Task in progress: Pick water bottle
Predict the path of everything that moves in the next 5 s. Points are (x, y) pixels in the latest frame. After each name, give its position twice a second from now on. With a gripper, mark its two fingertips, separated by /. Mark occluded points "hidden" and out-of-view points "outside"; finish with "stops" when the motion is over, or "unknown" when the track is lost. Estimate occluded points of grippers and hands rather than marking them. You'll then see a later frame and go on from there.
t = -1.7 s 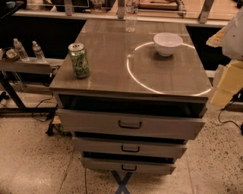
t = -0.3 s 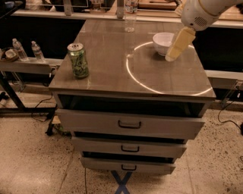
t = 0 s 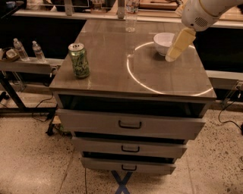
robot gripper: (168, 60)/(176, 12) (164, 60)/(178, 17) (155, 53)/(177, 19) (150, 41)/(172, 14) (146, 36)/(168, 12) (139, 33)/(162, 10) (125, 29)/(150, 8) (119, 26)/(146, 7) (115, 23)/(144, 6) stops

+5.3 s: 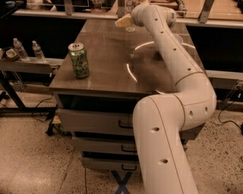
clear plastic water bottle: (131, 14) (131, 14) (132, 15) (132, 16) (132, 17) (132, 17) (132, 17) (132, 17) (132, 17) (132, 16) (137, 13)
robot gripper: (116, 23)/(144, 4) (122, 23)/(150, 3) (127, 22)/(154, 2) (132, 20)/(157, 2) (130, 25)/(154, 4) (128, 27)/(152, 5) (122, 27)/(148, 5) (122, 27)/(148, 4) (122, 27)/(147, 4) (123, 23)/(143, 5) (129, 12)/(143, 3)

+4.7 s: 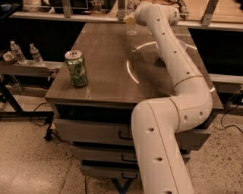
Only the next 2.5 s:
clear plastic water bottle: (133, 16) (140, 11) (147, 9) (152, 9) (146, 15) (142, 20)
robot gripper: (125, 19)/(140, 6) (131, 9)/(144, 1) (139, 4)/(150, 0) (144, 4)/(155, 0) (138, 11)/(149, 3) (134, 17)/(144, 6)

